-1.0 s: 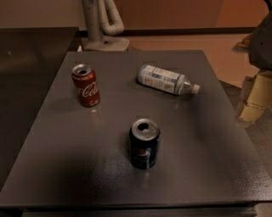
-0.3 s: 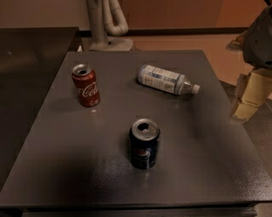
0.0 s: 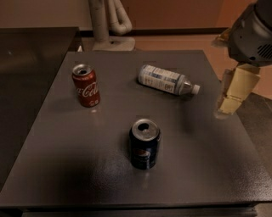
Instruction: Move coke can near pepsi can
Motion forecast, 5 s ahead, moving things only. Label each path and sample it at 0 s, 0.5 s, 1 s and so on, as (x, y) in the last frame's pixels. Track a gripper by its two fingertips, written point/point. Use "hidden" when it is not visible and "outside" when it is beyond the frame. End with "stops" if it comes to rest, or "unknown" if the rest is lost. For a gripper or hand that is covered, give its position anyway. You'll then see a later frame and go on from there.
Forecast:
robot gripper: (221, 117)/(212, 44) (195, 109)/(187, 38) (172, 103)/(163, 34) (152, 97)/(144, 33) (133, 90)/(127, 32) (116, 89)/(111, 35) (105, 92)/(101, 41) (98, 95)/(94, 45) (94, 97)/(89, 48) (86, 94)/(82, 61) (86, 90)/(82, 67)

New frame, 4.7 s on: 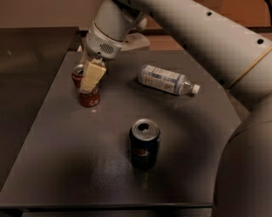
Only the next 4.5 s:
red coke can: (86, 85) (90, 86) (101, 85) (116, 86) (132, 93) (145, 101) (152, 107) (155, 112) (156, 117) (157, 120)
robot gripper: (84, 92)/(80, 66) (87, 89)/(84, 67) (99, 88)/(94, 66) (117, 90)/(109, 66) (134, 99)/(123, 73) (149, 107)/(136, 81) (157, 113)/(141, 88) (162, 119)/(143, 95) (165, 125)/(143, 102) (180, 132)/(140, 92)

